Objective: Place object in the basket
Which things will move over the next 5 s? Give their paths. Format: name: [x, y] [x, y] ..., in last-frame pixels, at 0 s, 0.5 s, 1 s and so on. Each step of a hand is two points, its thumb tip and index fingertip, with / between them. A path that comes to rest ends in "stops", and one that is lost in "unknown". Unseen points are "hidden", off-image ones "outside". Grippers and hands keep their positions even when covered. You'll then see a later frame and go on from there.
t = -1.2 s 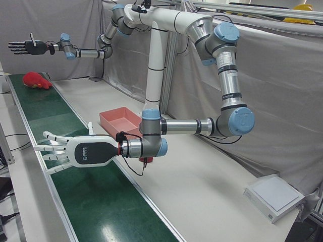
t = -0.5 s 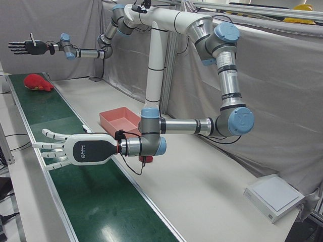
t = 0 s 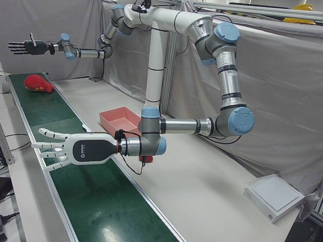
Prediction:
red plush toy: [38, 84] [39, 85] [40, 86] [41, 88] [42, 89] [42, 90] [43, 92] [44, 93] [46, 95] [47, 97] [48, 98]
right robot hand: [83, 125]/[39, 130] [84, 124]/[40, 130] [86, 123]/[40, 129] [87, 122]/[41, 129] [91, 121]/[40, 128] [92, 120]/[40, 127] [92, 119]/[40, 126] [92, 118]/[40, 125] [93, 116]/[40, 123] [92, 114]/[40, 120] [92, 113]/[40, 119]

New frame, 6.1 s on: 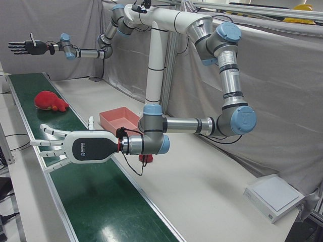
red plush toy: [50, 101] [51, 103] [52, 105] [53, 106] [55, 108] [56, 110] [57, 112] [59, 114] [60, 117] [62, 119] [63, 121]
right robot hand: [91, 117]/[41, 126] [91, 118]/[41, 127] [91, 118]/[41, 127] [91, 117]/[41, 127] [91, 120]/[41, 130] [91, 123]/[41, 134] [91, 125]/[42, 137] [92, 128]/[43, 141] stops

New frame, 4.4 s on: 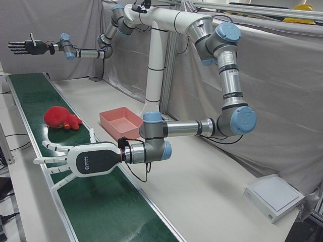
red plush toy: [62, 118] [63, 121] [64, 123] [66, 125] [68, 128] [69, 130] [71, 133] [73, 136] [75, 138] [77, 141] [79, 144]
right robot hand: [92, 129]/[43, 143] [92, 129]/[43, 142] [92, 129]/[43, 142] [92, 129]/[43, 143] [92, 129]/[44, 141] [92, 128]/[44, 140] [93, 124]/[45, 132] [94, 119]/[46, 124] [95, 120]/[48, 123] [95, 122]/[50, 125] [95, 125]/[51, 129]

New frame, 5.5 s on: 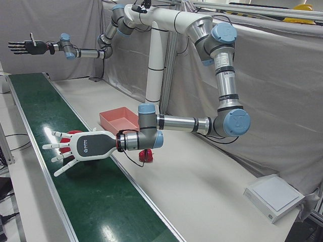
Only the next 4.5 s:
red plush toy: [81, 146] [83, 149] [85, 152] [91, 145] [96, 138] [106, 126] [120, 110] [119, 114] [118, 118] [118, 120]
right robot hand: [95, 129]/[52, 133] [94, 131]/[56, 138] [93, 134]/[59, 143] [98, 129]/[67, 138] [103, 124]/[76, 132] [111, 115]/[88, 121] [124, 101]/[105, 105] [127, 98]/[105, 104] [129, 96]/[105, 103] [131, 95]/[105, 102]

